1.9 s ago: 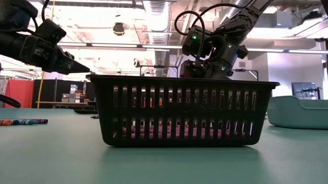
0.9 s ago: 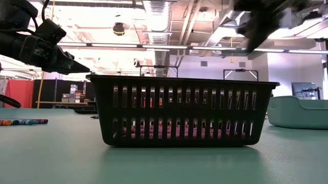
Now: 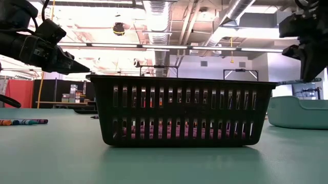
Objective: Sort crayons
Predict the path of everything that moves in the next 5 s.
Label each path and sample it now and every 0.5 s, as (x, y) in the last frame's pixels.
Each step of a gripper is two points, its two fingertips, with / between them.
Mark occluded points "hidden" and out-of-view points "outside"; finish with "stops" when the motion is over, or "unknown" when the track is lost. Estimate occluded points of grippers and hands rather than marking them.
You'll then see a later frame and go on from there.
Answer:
robot's right gripper: (305, 80)/(305, 80) (311, 84)/(311, 84) (316, 94)/(311, 94) outside/(325, 72) outside outside outside outside outside outside (312, 82)/(312, 82)

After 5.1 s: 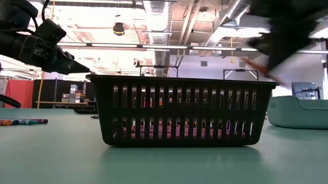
orange crayon: (264, 72) (178, 71) hidden hidden hidden hidden hidden hidden hidden hidden hidden
teal crayon: hidden hidden hidden hidden hidden hidden hidden hidden hidden (292, 61) (309, 88)
robot's right gripper: (264, 74)/(264, 74) (179, 73)/(179, 73) (169, 90)/(170, 90) (172, 90)/(173, 90) (202, 93)/(205, 94) (206, 109)/(209, 110) (208, 120)/(211, 120) (212, 113)/(212, 113) (237, 72)/(237, 72) (306, 63)/(306, 63) (321, 91)/(320, 91)

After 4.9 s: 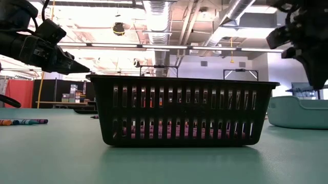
teal crayon: hidden hidden hidden hidden hidden hidden hidden (317, 79) (306, 97) hidden hidden
robot's right gripper: (320, 88)/(319, 88) (323, 92)/(317, 92) outside outside outside outside outside (319, 80)/(318, 80) (305, 97)/(302, 96) (308, 98)/(303, 97) (279, 74)/(275, 74)

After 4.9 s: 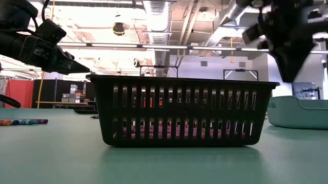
purple crayon: (25, 122) (25, 122) (25, 122) (25, 122) (25, 122) (25, 122) (30, 117) (60, 97) (148, 48) (169, 69) (171, 108)
robot's right gripper: (290, 82)/(286, 81) (172, 24)/(172, 28) (55, 45)/(59, 49) (41, 103)/(46, 103) (45, 111)/(49, 111) (46, 120)/(49, 120) (51, 118)/(51, 118) (80, 91)/(80, 91) (169, 45)/(168, 45) (225, 23)/(225, 24) (199, 69)/(197, 71)

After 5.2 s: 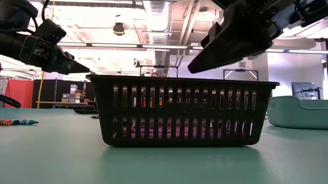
purple crayon: (172, 124) (172, 126) (172, 126) (169, 126) (164, 126) (167, 126) (172, 127) stops
black slotted basket: (182, 110) (182, 110) (182, 110) (179, 110) (174, 110) (178, 110) (183, 110) stops
robot's right gripper: (196, 65)/(193, 68) (188, 58)/(184, 61) (174, 78)/(174, 79) (172, 95)/(173, 96) (174, 131)/(174, 130) (175, 126)/(175, 126) (167, 76)/(167, 76) (162, 80)/(162, 80) (164, 92)/(165, 93) (169, 89)/(171, 90) (196, 97)/(197, 98)

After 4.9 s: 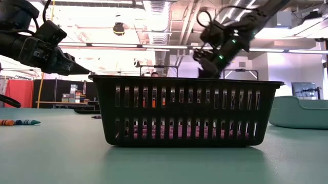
robot's right gripper: (191, 91)/(192, 92) (199, 119)/(200, 119) (200, 122)/(201, 121) (206, 116)/(206, 116) (201, 76)/(201, 76) (213, 64)/(212, 64) (191, 90)/(187, 91) (198, 54)/(193, 57) (207, 25)/(201, 29) (112, 17)/(113, 19) (111, 99)/(112, 98)

